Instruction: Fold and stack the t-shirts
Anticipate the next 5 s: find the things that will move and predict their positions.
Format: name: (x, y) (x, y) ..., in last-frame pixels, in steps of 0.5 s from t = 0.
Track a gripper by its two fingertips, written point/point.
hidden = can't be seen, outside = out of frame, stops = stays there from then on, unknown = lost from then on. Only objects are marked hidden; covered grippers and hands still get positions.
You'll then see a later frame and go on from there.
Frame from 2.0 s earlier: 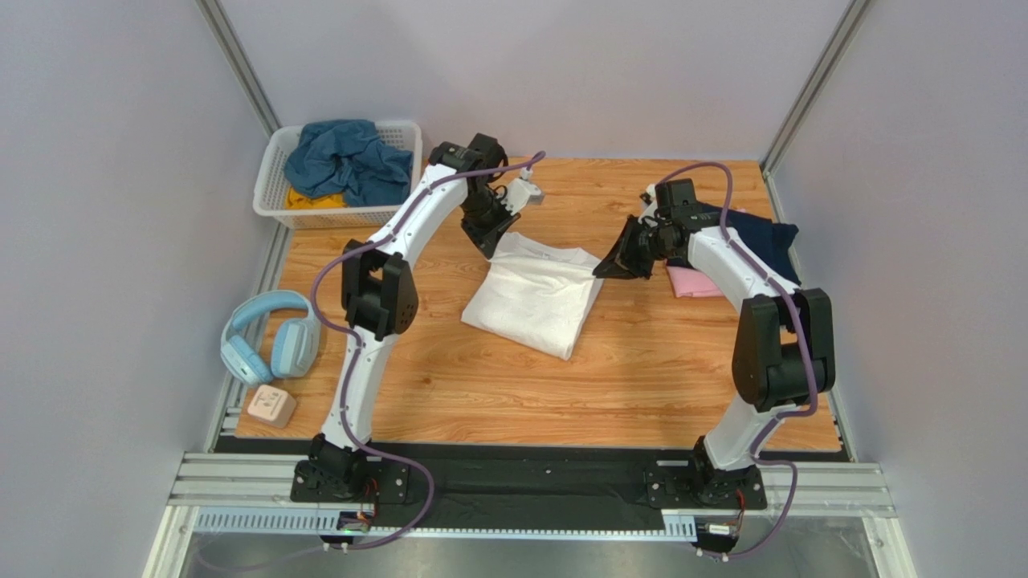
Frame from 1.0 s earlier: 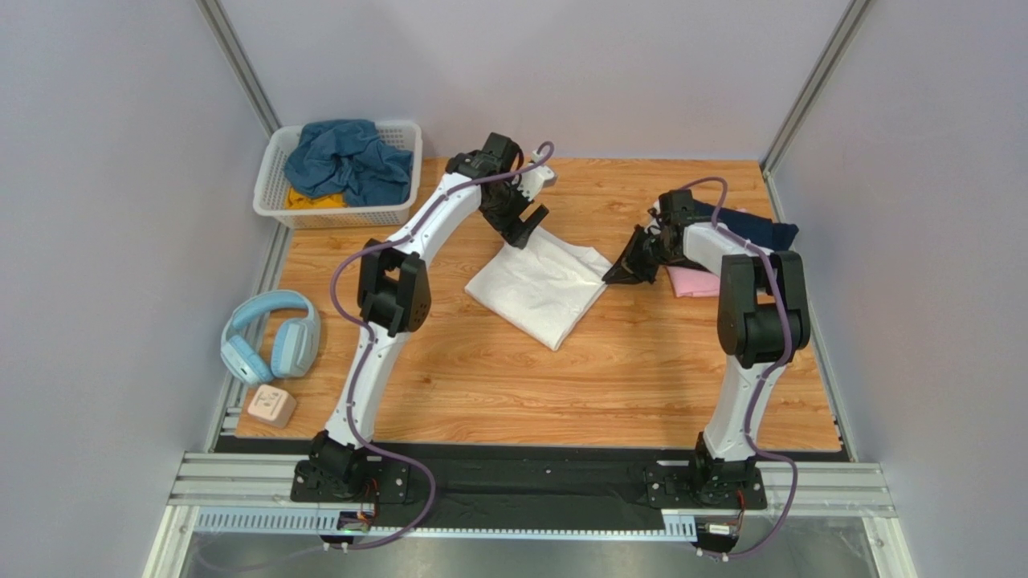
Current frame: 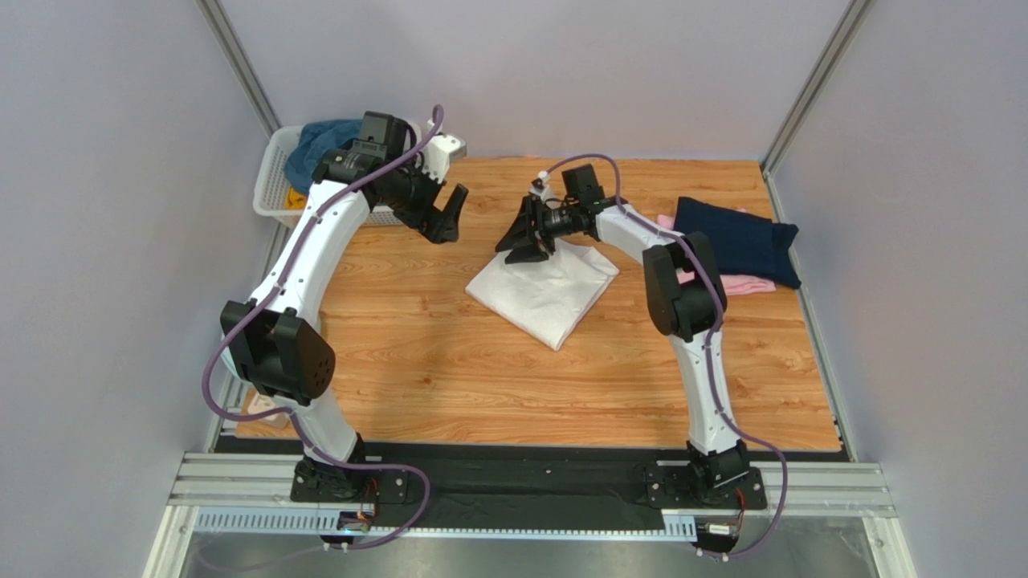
robot's left gripper: (426, 214)/(458, 237) (422, 233)/(453, 255) (418, 232)/(449, 256) (417, 236)/(448, 260) (415, 240)/(446, 265) (412, 247)/(444, 272) stops
robot's right gripper: (500, 247)/(508, 257) (522, 235)/(528, 246) (533, 226)/(541, 239) (547, 276)/(554, 289) (552, 242)/(569, 261) (563, 263)/(585, 284) (582, 257)/(605, 278) (613, 254)/(641, 275) (605, 254)/(634, 272) (581, 260)/(606, 278) (575, 292)/(583, 298)

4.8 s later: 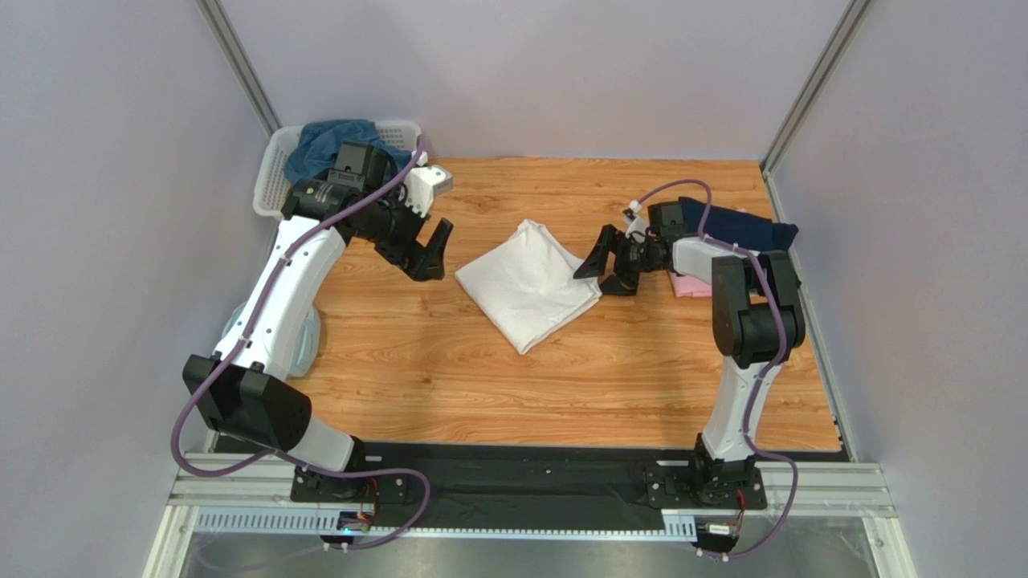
white t-shirt: (528, 286) (514, 287) (510, 289) (507, 290) (505, 291) (504, 290) (506, 284) (563, 243) (632, 203) (664, 191) (689, 187)
robot's left gripper: (412, 250)/(443, 275) (417, 247)/(447, 272) (435, 271)/(463, 289) (435, 263)/(464, 283) (476, 290)/(499, 313) (474, 293)/(498, 315) (474, 294)/(498, 316) (449, 261)/(476, 283) (433, 274)/(461, 295) stops
robot's right gripper: (574, 277)/(595, 291) (560, 291)/(575, 303) (560, 312)/(560, 312) (553, 307)/(566, 316) (550, 311)/(564, 325) (539, 314)/(551, 327) (542, 320)/(542, 320) (623, 228)/(623, 228) (655, 186)/(655, 186) (717, 174)/(717, 175) (723, 175)/(723, 175)

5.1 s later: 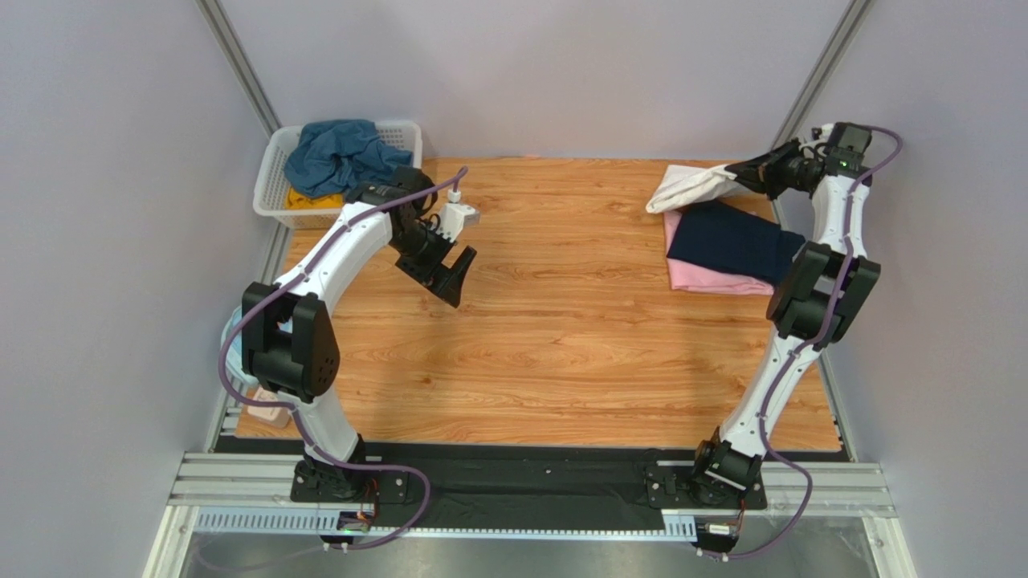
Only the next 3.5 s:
white t-shirt: (696, 188) (705, 205) (715, 223) (724, 262) stops
navy t-shirt: (736, 244) (737, 249) (739, 254) (745, 277) stops
pink t-shirt: (718, 254) (719, 257) (720, 260) (730, 288) stops
robot's left gripper: (430, 284)/(458, 304) (430, 280)/(458, 301) (431, 279)/(458, 300) (430, 276)/(458, 297) (430, 276)/(458, 298) (426, 279)/(454, 301) (422, 271)/(451, 294) (417, 247)/(448, 273)
robot's right gripper: (732, 172)/(732, 172) (742, 176)/(742, 176) (735, 256)/(735, 256) (750, 294)/(763, 319) (719, 226)/(745, 265) (692, 258)/(715, 294) (666, 222)/(693, 255) (596, 207)/(631, 220)

